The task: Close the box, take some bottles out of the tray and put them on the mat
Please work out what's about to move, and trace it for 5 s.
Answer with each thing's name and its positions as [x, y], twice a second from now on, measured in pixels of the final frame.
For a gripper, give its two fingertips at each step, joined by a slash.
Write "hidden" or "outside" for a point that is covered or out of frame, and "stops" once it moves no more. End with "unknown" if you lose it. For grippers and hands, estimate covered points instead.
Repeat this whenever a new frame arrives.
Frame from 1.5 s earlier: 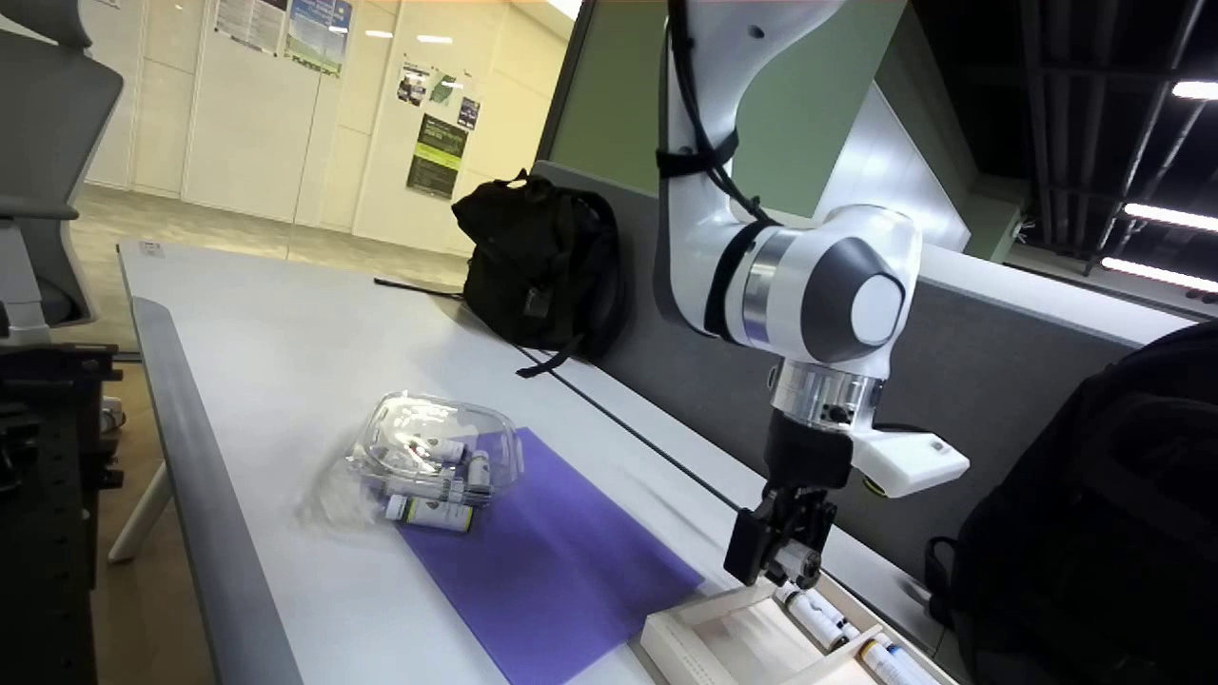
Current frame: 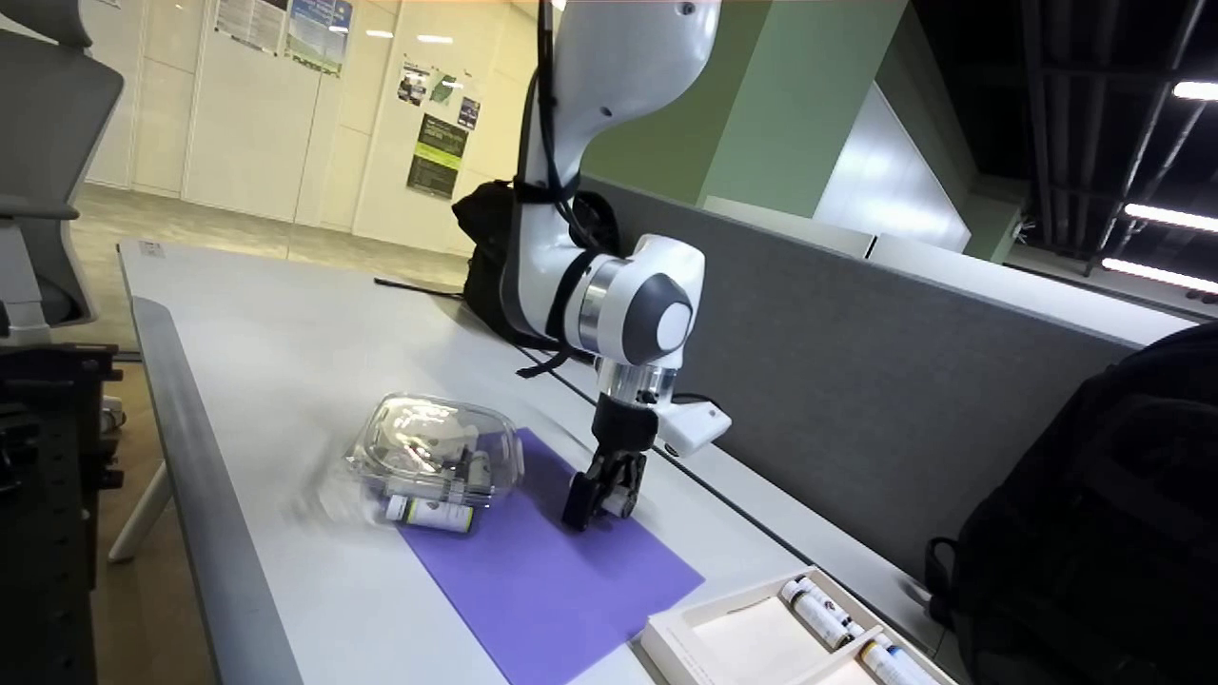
gripper: [598, 532]/[593, 536] [629, 523]/[605, 539] [700, 494]/[665, 517] [800, 512]/[753, 537] [785, 514]/[737, 539] [784, 534]/[738, 562] [818, 538]/[772, 567] [831, 579]/[783, 609] [826, 597]/[777, 625] stops

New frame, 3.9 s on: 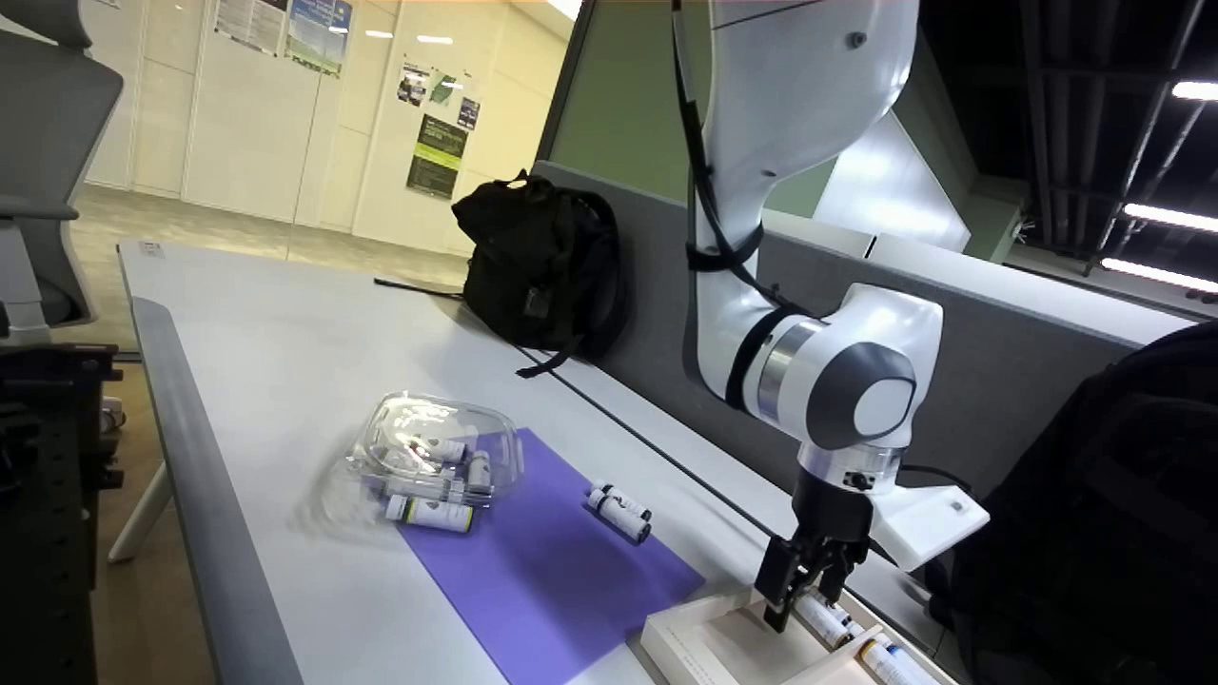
white bottle with green-striped label: [813, 616] [813, 616] [813, 616] [812, 617] [807, 619] [801, 621] [790, 596] [754, 519] [686, 529] [619, 538] [579, 544]
gripper: [825, 597]/[776, 626] [825, 598]/[777, 622] [823, 599]/[775, 622] [811, 610]/[762, 629] [797, 617]/[750, 635] [785, 619]/[764, 627] [786, 591]/[772, 597] [728, 499]/[718, 505] [625, 514]/[615, 521] [579, 518]/[564, 530] [602, 487]/[572, 508]

